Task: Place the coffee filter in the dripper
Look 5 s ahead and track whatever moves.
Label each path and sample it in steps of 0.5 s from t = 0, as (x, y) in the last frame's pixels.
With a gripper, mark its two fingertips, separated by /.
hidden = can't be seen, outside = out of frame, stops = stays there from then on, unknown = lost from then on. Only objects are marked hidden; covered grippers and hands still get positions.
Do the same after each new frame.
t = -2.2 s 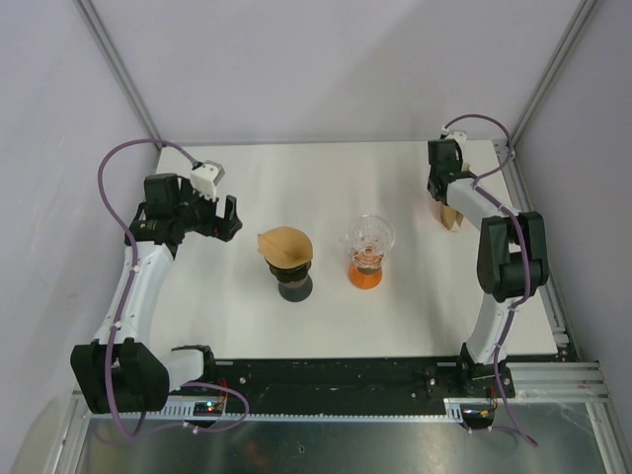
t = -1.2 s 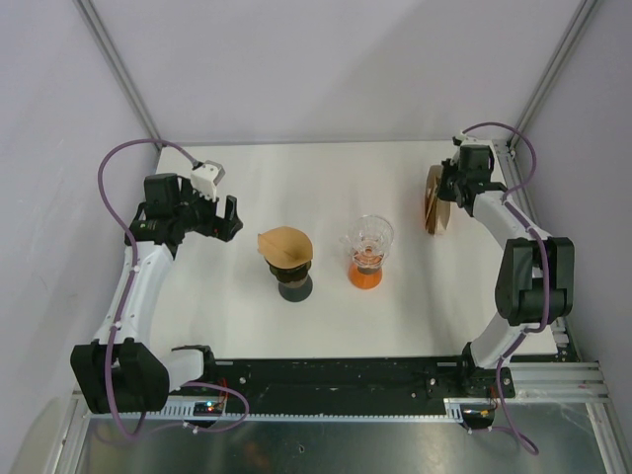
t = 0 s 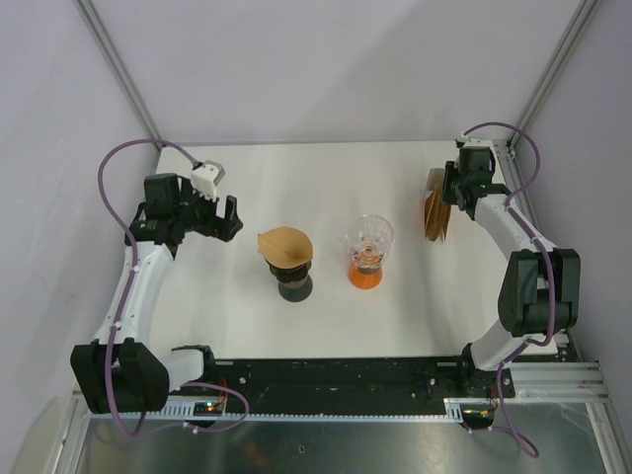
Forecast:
brown paper coffee filter: (436, 211) (436, 211) (436, 211) (436, 211) (436, 210) (436, 203) (413, 188) (395, 186) (377, 185) (374, 188) (374, 191)
robot's left gripper: (213, 212)/(241, 224) (213, 212)/(241, 224) (213, 212)/(241, 224) (213, 212)/(241, 224) (213, 212)/(241, 224) (212, 211)/(241, 224) (255, 189)/(282, 218) (330, 187)/(352, 227) (341, 185)/(362, 223) (349, 187)/(360, 208) (355, 200)/(355, 201)
robot's right gripper: (445, 194)/(455, 195) (432, 193)/(438, 193) (431, 199)/(436, 199) (431, 203)/(435, 203) (431, 202)/(431, 202) (438, 183)/(438, 183) (415, 183)/(415, 183) (371, 195)/(371, 195) (376, 192)/(376, 192) (377, 189)/(377, 189) (379, 187)/(379, 187)

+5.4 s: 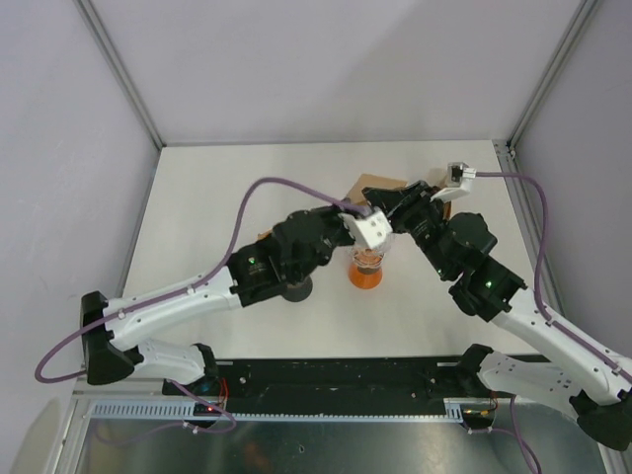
brown paper coffee filter: (374, 194) (350, 183) (354, 186) (369, 185) (385, 183) (378, 201) (366, 208) (365, 213) (366, 214) (367, 210) (373, 220)
robot's left gripper: (349, 199)/(349, 199) (325, 187)/(325, 187) (327, 189)/(327, 189) (325, 182)/(327, 183) (329, 194)/(351, 224) (354, 189)/(377, 220) (358, 195)/(365, 204) (353, 194)/(353, 194) (354, 199)/(354, 199) (352, 197)/(352, 197) (356, 216)/(356, 216)
robot's right gripper: (365, 188)/(374, 191) (351, 204)/(368, 204) (349, 186)/(363, 190) (360, 184)/(360, 184) (387, 171)/(387, 171) (378, 196)/(378, 196) (370, 199)/(370, 199) (385, 205)/(385, 205) (385, 217)/(395, 216) (387, 210)/(387, 210) (392, 216)/(392, 216)

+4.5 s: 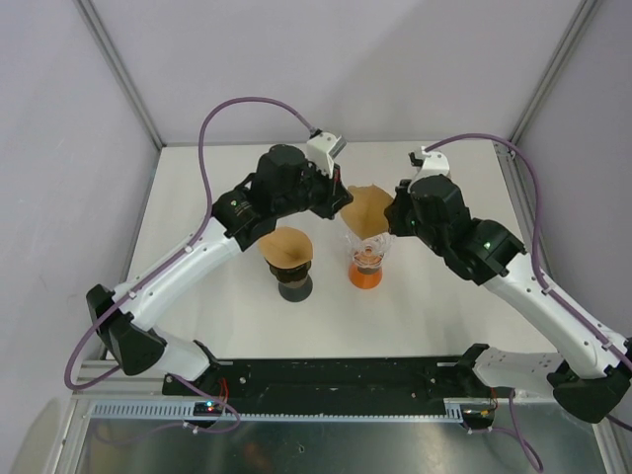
brown paper coffee filter: (367, 210) (373, 220) (374, 228) (370, 228) (373, 228) (375, 228) (375, 228) (375, 228) (369, 232) stops
robot's left gripper: (352, 197)/(352, 197) (356, 216)/(356, 216) (355, 226)/(355, 226) (351, 227)/(354, 229) (347, 222)/(359, 229) (347, 217)/(361, 226) (344, 214)/(362, 226) (324, 196)/(347, 210) (284, 179)/(310, 189) (283, 181)/(308, 192) (289, 190)/(311, 201)
robot's right gripper: (388, 210)/(388, 210) (392, 217)/(392, 217) (391, 223)/(391, 223) (386, 219)/(391, 218) (384, 220)/(393, 219) (382, 221)/(395, 219) (377, 213)/(397, 208) (378, 217)/(378, 217) (367, 242)/(367, 242) stops

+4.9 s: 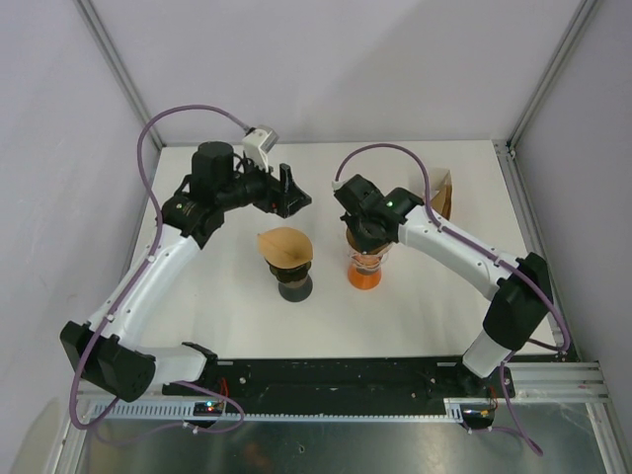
robot's left gripper: (286, 187)/(310, 198) (294, 192)/(315, 204) (305, 198)/(324, 211) (326, 214)/(341, 225) (339, 202)/(355, 213) (347, 212)/(361, 220) (341, 224)/(355, 233) (340, 225)/(354, 233) (336, 221)/(351, 231) (337, 219)/(354, 230) (337, 216)/(356, 229)
robot's right gripper: (367, 246)/(367, 246) (366, 240)/(372, 238) (361, 238)/(374, 232) (361, 225)/(379, 217) (389, 209)/(414, 204) (381, 219)/(402, 215) (379, 230)/(398, 225) (378, 235)/(397, 231) (377, 234)/(396, 230) (374, 229)/(394, 224) (374, 227)/(395, 222)

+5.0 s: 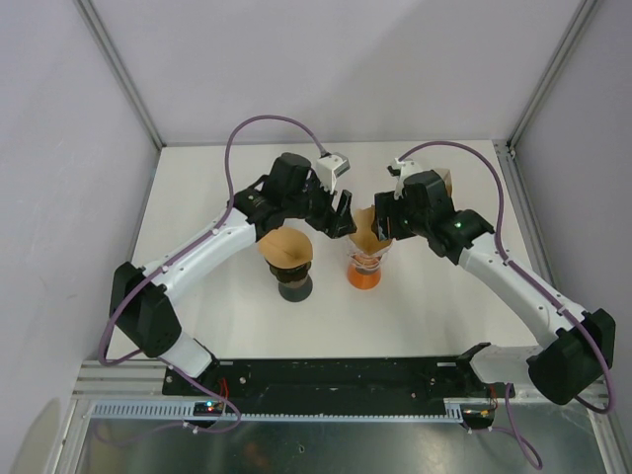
robot's left gripper: (337, 216)/(356, 229) (336, 215)/(355, 229) (334, 218)/(353, 232) (334, 218)/(353, 232) (343, 211)/(361, 225) (345, 214)/(358, 224) (343, 214)/(356, 224) (342, 212)/(360, 226) (341, 205)/(362, 223) (294, 160)/(322, 178) (183, 195)/(217, 198)
robot's right gripper: (374, 227)/(395, 222) (373, 229)/(394, 224) (373, 233)/(393, 228) (373, 234)/(393, 228) (373, 233)/(394, 228) (374, 233)/(394, 228) (374, 233)/(394, 228) (370, 227)/(391, 221) (373, 219)/(401, 211) (405, 195)/(442, 190) (464, 212)/(498, 223)

